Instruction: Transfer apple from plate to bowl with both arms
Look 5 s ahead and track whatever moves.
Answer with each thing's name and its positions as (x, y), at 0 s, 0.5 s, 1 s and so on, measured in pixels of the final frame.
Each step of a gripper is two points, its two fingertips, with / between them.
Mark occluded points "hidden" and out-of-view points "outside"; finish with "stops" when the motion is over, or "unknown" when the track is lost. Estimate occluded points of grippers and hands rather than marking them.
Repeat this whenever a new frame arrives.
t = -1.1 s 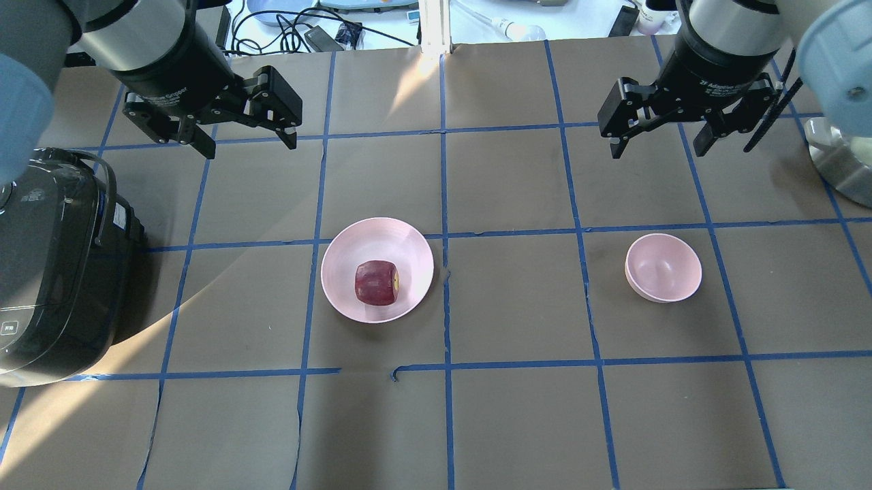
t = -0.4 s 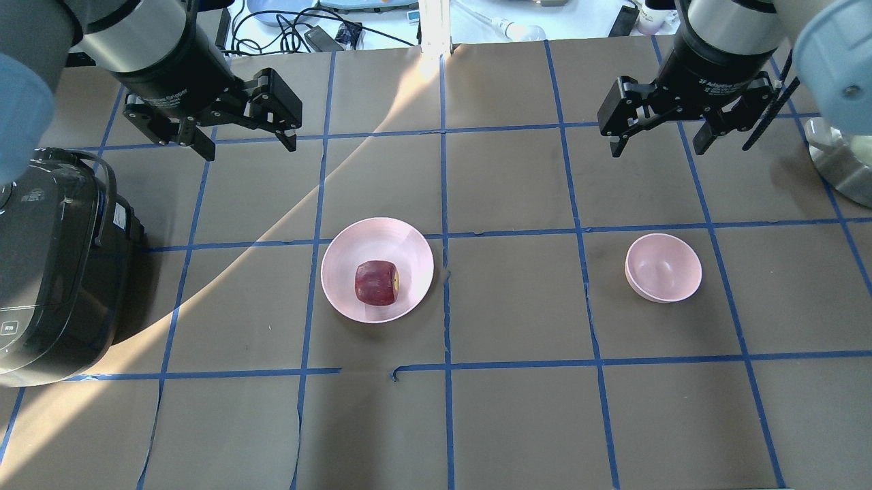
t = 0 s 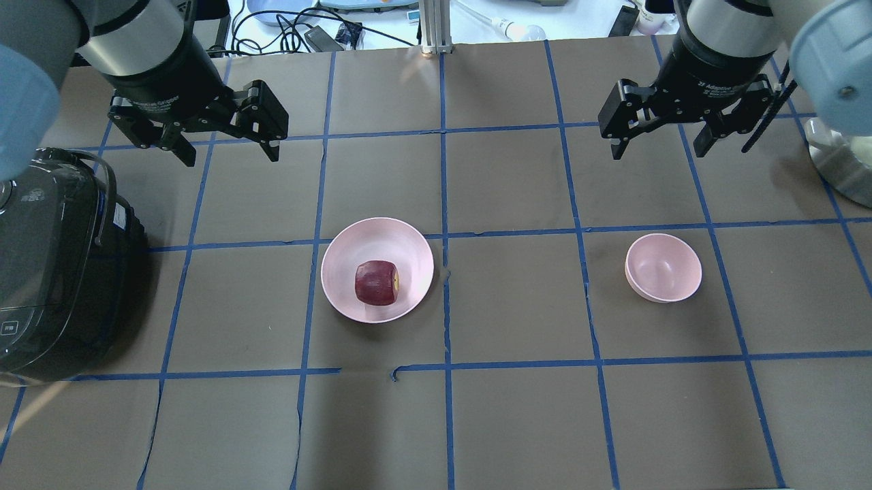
red apple: (376, 283) (376, 283) (376, 283) (376, 283) (376, 283) (376, 283) (376, 283) (374, 262) (369, 211) (366, 174) (366, 170)
small pink bowl: (664, 267) (664, 267) (664, 267) (664, 267) (664, 267) (664, 267) (664, 267) (664, 267) (664, 267) (652, 266) (616, 253)
robot's left gripper: (198, 161)/(275, 156) (192, 170)/(269, 165) (202, 173)/(277, 167) (269, 190)/(332, 178) (338, 234)/(391, 220) (352, 265)/(402, 256) (353, 285)/(401, 279) (359, 274)/(396, 269) (351, 217)/(391, 208) (345, 178)/(387, 166) (346, 178)/(388, 166)
robot's right gripper: (618, 154)/(694, 152) (617, 160)/(692, 159) (624, 157)/(700, 157) (628, 154)/(704, 155) (671, 157)/(746, 161) (722, 174)/(790, 185) (690, 235)/(749, 244) (665, 272)/(718, 280) (663, 286)/(696, 292) (676, 284)/(683, 285) (644, 268)/(648, 269)

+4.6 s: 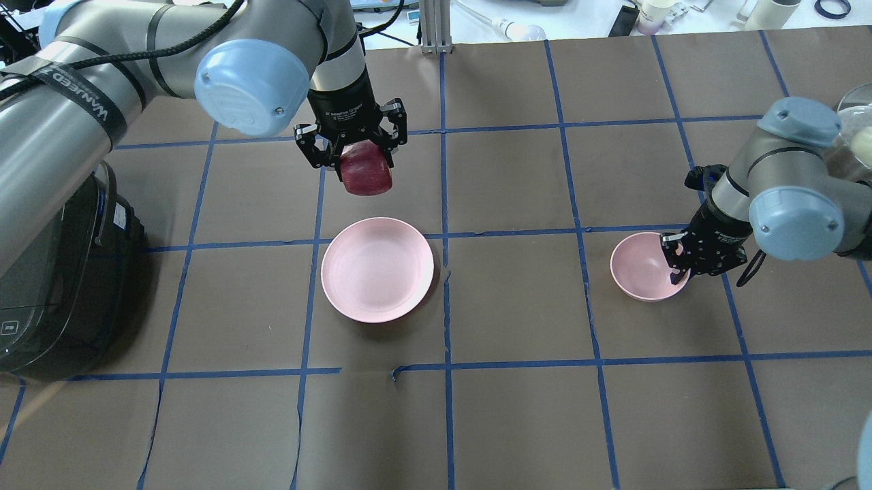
red apple: (365, 169) (366, 170) (384, 177) (404, 184) (444, 207) (499, 241) (505, 264) stops
small pink bowl: (650, 265) (611, 251) (567, 254) (522, 259) (503, 261) stops
robot's left gripper: (345, 177)/(387, 165) (346, 179)/(388, 166) (360, 186)/(400, 170) (381, 196)/(420, 176) (422, 214)/(457, 191) (485, 255)/(514, 229) (489, 275)/(522, 248) (457, 230)/(504, 206) (392, 165)/(457, 145) (279, 166)/(352, 159) (244, 139)/(315, 144)
robot's right gripper: (674, 281)/(680, 282) (636, 268)/(641, 269) (559, 271)/(563, 273) (530, 272)/(534, 274) (531, 255)/(565, 270) (594, 216)/(646, 232) (641, 173)/(701, 184) (651, 143)/(716, 154) (644, 124)/(714, 134) (607, 139)/(680, 143) (597, 153)/(669, 158)

